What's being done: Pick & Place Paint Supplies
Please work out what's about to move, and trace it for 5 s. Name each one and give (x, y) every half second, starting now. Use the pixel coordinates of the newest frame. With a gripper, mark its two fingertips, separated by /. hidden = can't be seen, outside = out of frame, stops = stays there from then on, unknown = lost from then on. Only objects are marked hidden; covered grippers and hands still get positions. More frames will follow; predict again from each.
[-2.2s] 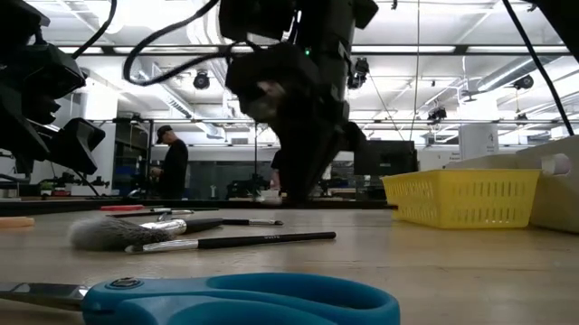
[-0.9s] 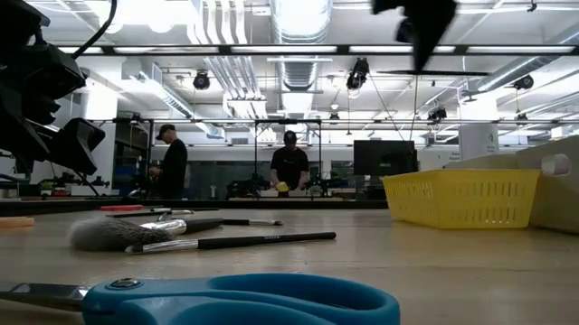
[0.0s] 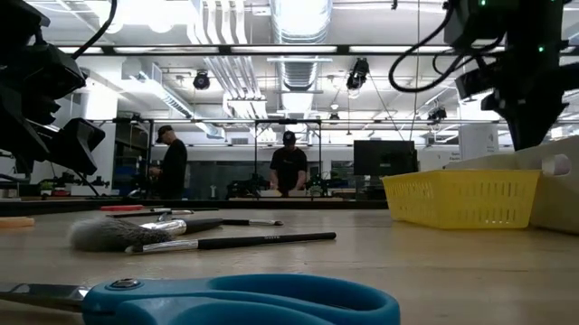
robot's right gripper: (524, 159)/(524, 159) (523, 182)/(522, 182) (519, 179)/(514, 177) (499, 151)/(494, 151) (376, 57)/(373, 65) (327, 97)/(321, 105) (299, 157)/(291, 162) (280, 199)/(275, 203) (292, 212)/(287, 217) (307, 233)/(298, 233) (319, 243)/(309, 241)

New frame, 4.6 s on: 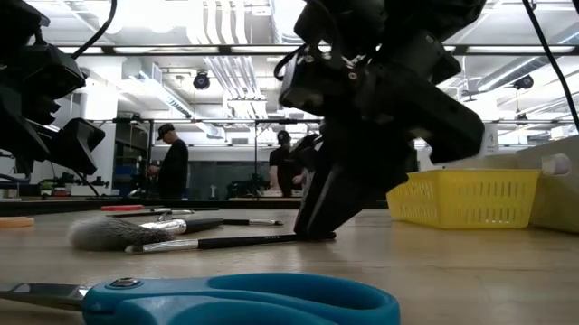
black brush with silver ferrule: (231, 242) (232, 240) (237, 239) (247, 210) (272, 143) (349, 106) (446, 112) (490, 124) hidden hidden hidden
robot's right gripper: (311, 239)/(302, 236) (318, 243)/(312, 241) (315, 243)/(314, 243) (333, 214)/(333, 214) (321, 139)/(321, 139) (393, 102)/(393, 102) (488, 97)/(488, 97) (545, 120)/(545, 120) (543, 145)/(543, 145) (544, 150)/(544, 150) (542, 149)/(539, 148)

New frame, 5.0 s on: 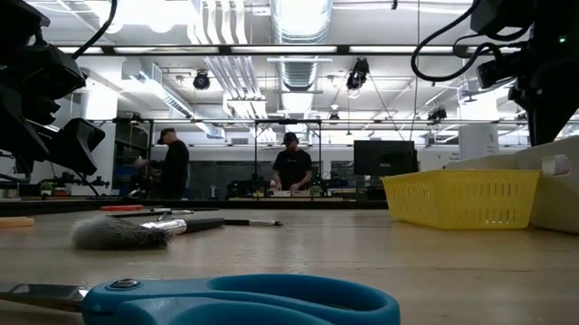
large fluffy brush: (148, 230) (148, 230) (148, 230) (148, 230) (148, 230) (149, 230) (149, 229) (151, 229) (153, 227) (154, 227) (169, 184)
robot's right gripper: (542, 149)/(539, 148) (450, 84)/(447, 87) (358, 81)/(352, 83) (264, 103)/(256, 105) (200, 152)/(190, 152) (208, 202)/(197, 200) (216, 223)/(206, 220) (223, 231)/(214, 228) (222, 232)/(217, 231) (221, 233)/(219, 232) (222, 206)/(219, 205)

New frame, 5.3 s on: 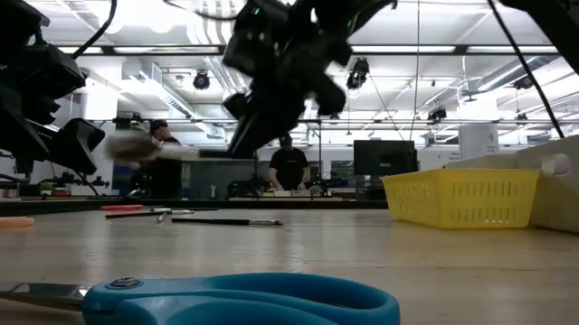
large fluffy brush: (181, 152) (279, 97) (392, 110) (481, 122) (518, 136) (527, 151) hidden hidden hidden hidden hidden
robot's right gripper: (236, 152)/(234, 152) (318, 97)/(316, 98) (433, 105)/(432, 106) (522, 109)/(521, 110) (557, 125)/(556, 126) (555, 140)/(554, 140) (553, 138)/(551, 140) (466, 95)/(466, 100) (353, 86)/(354, 91) (283, 136)/(285, 139) (232, 187)/(237, 188)

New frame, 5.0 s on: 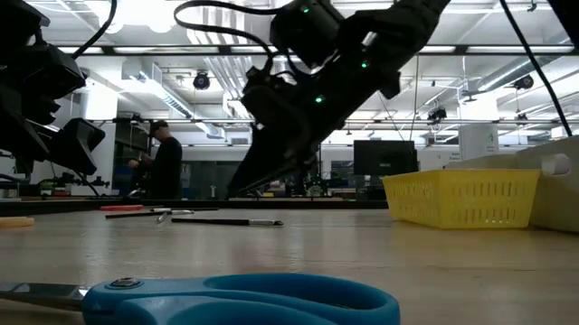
slim black brush with dark tip: (227, 222) (227, 222) (227, 222) (229, 222) (239, 196) (302, 139) (403, 100) (489, 107) hidden hidden hidden
robot's right gripper: (232, 187)/(237, 188) (242, 218)/(247, 218) (249, 228)/(251, 228) (253, 231)/(253, 230) (259, 203)/(259, 203) (308, 129)/(308, 130) (424, 87)/(424, 88) (509, 95)/(509, 95) (551, 137)/(551, 137) (537, 170)/(537, 170) (534, 175)/(534, 174)

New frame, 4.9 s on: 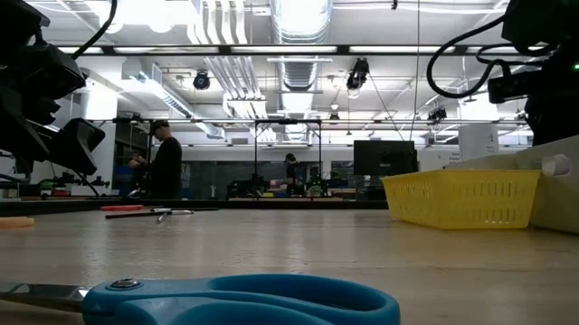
robot's left gripper: (91, 173)/(41, 161) (91, 173)/(41, 161) (91, 173)/(41, 161) (91, 173)/(41, 161) (91, 173)/(41, 161) (91, 173)/(41, 161) (91, 173)/(41, 161) (101, 171)/(57, 162) (125, 153)/(119, 124) (136, 135)/(134, 97) (149, 66)/(154, 39)
robot's right gripper: (534, 175)/(534, 174) (527, 165)/(527, 164) (450, 85)/(451, 88) (389, 39)/(388, 44) (370, 29)/(369, 34) (370, 35)/(369, 40) stops

